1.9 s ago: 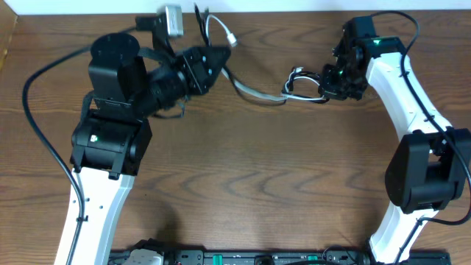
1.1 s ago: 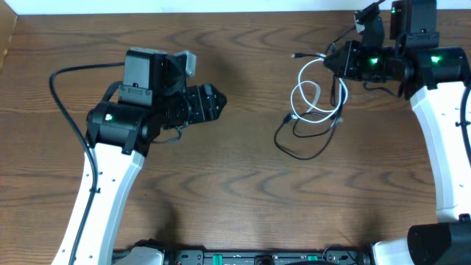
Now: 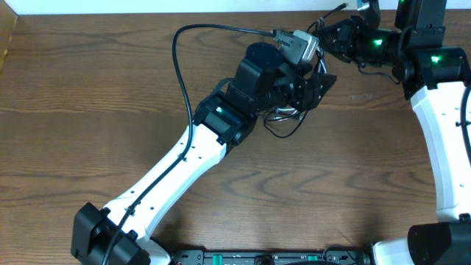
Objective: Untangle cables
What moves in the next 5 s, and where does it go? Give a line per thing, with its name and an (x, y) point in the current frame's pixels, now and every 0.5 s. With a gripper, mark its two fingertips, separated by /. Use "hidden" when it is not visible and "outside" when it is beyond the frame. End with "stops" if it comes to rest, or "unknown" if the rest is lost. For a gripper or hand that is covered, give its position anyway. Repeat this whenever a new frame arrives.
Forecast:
white cable: (303, 92) (303, 99) (283, 110) (279, 110) (280, 108) (292, 105) (293, 111) (293, 113) (293, 113) (291, 109) (287, 101)
long black cable: (302, 92) (303, 96) (288, 103) (282, 103) (280, 104) (287, 106) (292, 117) (293, 120) (293, 120) (290, 117) (282, 111)
short black cable: (302, 92) (300, 102) (283, 107) (279, 107) (278, 106) (287, 102) (290, 107) (290, 111) (290, 111) (288, 109) (282, 102)
robot's left gripper: (314, 65)/(335, 76) (328, 65)/(329, 66) (298, 73)/(299, 74) (294, 70)/(295, 70) (290, 63)/(291, 63) (279, 59)/(280, 59) (224, 60)/(225, 60) (267, 89)/(280, 89) (266, 101)/(283, 101) (265, 106)/(277, 107) (270, 114)/(271, 114)
robot's right gripper: (311, 37)/(311, 37) (309, 38)/(309, 38) (336, 49)/(345, 54) (289, 74)/(293, 74) (283, 66)/(290, 66) (307, 62)/(313, 64) (333, 73)/(341, 76) (343, 75)/(355, 81) (342, 75)/(356, 82) (342, 75)/(357, 82) (344, 78)/(353, 81)

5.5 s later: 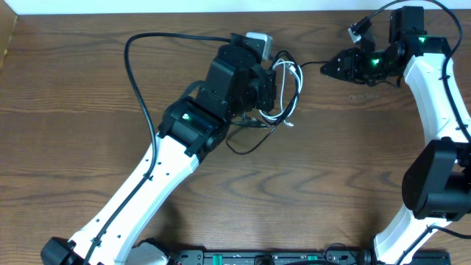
white cable: (283, 92) (272, 90) (261, 92) (251, 96) (276, 75) (240, 108) (228, 114) (226, 110) (216, 107) (193, 105) (206, 96)
long black cable: (274, 105) (264, 105) (258, 105) (255, 105) (280, 86) (249, 93) (235, 85) (231, 71) (217, 63) (190, 63) (191, 63)
short black cable: (277, 96) (266, 96) (258, 97) (252, 99) (273, 85) (244, 96) (232, 91) (227, 80) (215, 74) (190, 74) (190, 74)
robot's left gripper: (273, 73)/(274, 73) (266, 69)/(267, 69) (251, 67)/(252, 67) (206, 69)/(207, 69) (230, 88)/(232, 88) (227, 71)/(228, 71) (229, 30)/(230, 30) (236, 29)/(237, 29) (174, 6)/(175, 5) (165, 8)/(166, 7) (156, 18)/(157, 16)
robot's right gripper: (321, 70)/(329, 72) (292, 80)/(299, 79) (287, 86)/(287, 86) (272, 99)/(272, 99) (309, 57)/(309, 57) (365, 71)/(375, 75) (316, 62)/(328, 59) (274, 77)/(285, 67) (255, 70)/(267, 67) (201, 91)/(217, 87) (240, 90)/(240, 90)

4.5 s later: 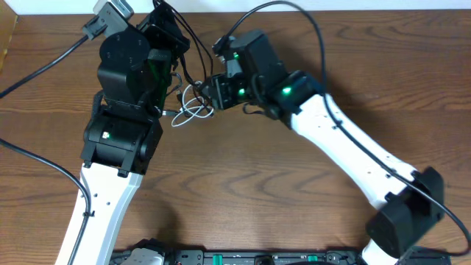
white cable: (193, 105) (206, 96) (320, 81) (309, 85) hidden (448, 95) (450, 93) stops
long black cable: (190, 63) (191, 63) (177, 52) (142, 79) (165, 89) (213, 107) (219, 109) (224, 110) (235, 102) (241, 98) (241, 96)
short black cable: (190, 74) (190, 74) (151, 63) (136, 80) (167, 93) (232, 101) (234, 108) (235, 114) (247, 100) stops
robot's left gripper: (165, 8)/(166, 7) (156, 18)/(157, 16) (91, 20)/(92, 19) (93, 24)/(94, 23) (139, 32)/(140, 31) (227, 54)/(228, 53) (241, 60)/(242, 59) (240, 64)/(241, 64) (252, 51)/(253, 51) stops
robot's right gripper: (201, 91)/(217, 87) (240, 90)/(240, 90) (402, 73)/(402, 73) outside outside outside outside (415, 43)/(430, 66) (276, 55)/(291, 47) (255, 60)/(264, 54) (263, 57)/(268, 54)

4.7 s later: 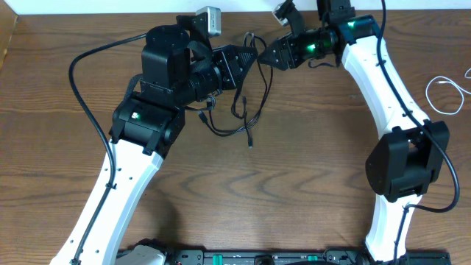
long black cable: (241, 97) (240, 96) (239, 94) (266, 68) (322, 51) (346, 63) hidden (450, 55) (425, 43) stops
short black cable: (247, 94) (247, 100) (246, 107) (246, 111) (268, 98) (274, 95) stops
robot's left gripper: (254, 51)/(256, 51) (254, 52)/(255, 52) (251, 57)/(256, 56) (230, 78)/(253, 74) (221, 81)/(247, 77) (225, 88)/(250, 84) (224, 88)/(250, 83) (224, 88)/(250, 83) (224, 87)/(249, 83) (198, 90)/(223, 84) (194, 98)/(219, 91)
robot's right gripper: (260, 58)/(270, 52) (259, 59)/(267, 54) (256, 50)/(256, 50) (289, 38)/(289, 38) (347, 4)/(347, 4) outside outside outside (432, 3)/(459, 23) (329, 48)/(356, 54) (286, 78)/(309, 71)

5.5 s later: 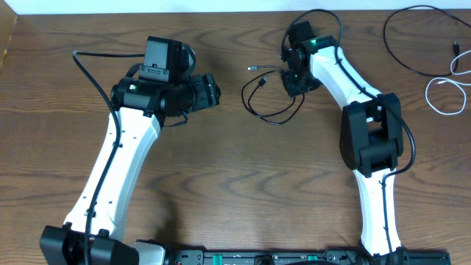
white cable: (451, 85) (451, 85) (451, 85) (451, 85) (451, 85) (451, 85) (452, 87) (461, 85) stops
short black cable: (274, 95) (279, 90) (321, 91) (368, 96) (368, 96) (364, 93) (442, 63) hidden hidden (464, 121) (464, 138)
robot's right gripper: (291, 93)/(301, 89) (301, 98)/(301, 98) (346, 51)/(346, 51) (405, 47)/(405, 47) (393, 87)/(411, 100) (379, 93)/(379, 93) outside outside outside outside outside

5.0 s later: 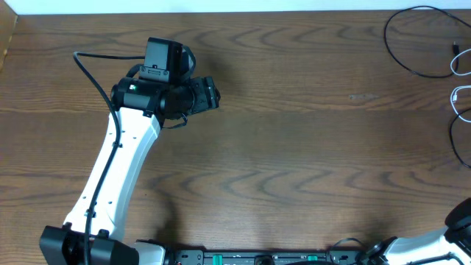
robot's left gripper: (193, 102)/(218, 95) (189, 103)/(223, 93) (189, 103)/(223, 93) (189, 103)/(223, 93) (189, 103)/(223, 93) (189, 103)/(223, 93) (181, 105)/(216, 95) (147, 94)/(187, 90) (138, 143)/(175, 141) (140, 151)/(176, 149) (140, 151)/(176, 149)
robot's right gripper: outside (353, 76)/(380, 76) (340, 137)/(377, 139) (355, 117)/(405, 97) (350, 145)/(395, 138) (346, 150)/(387, 145) stops

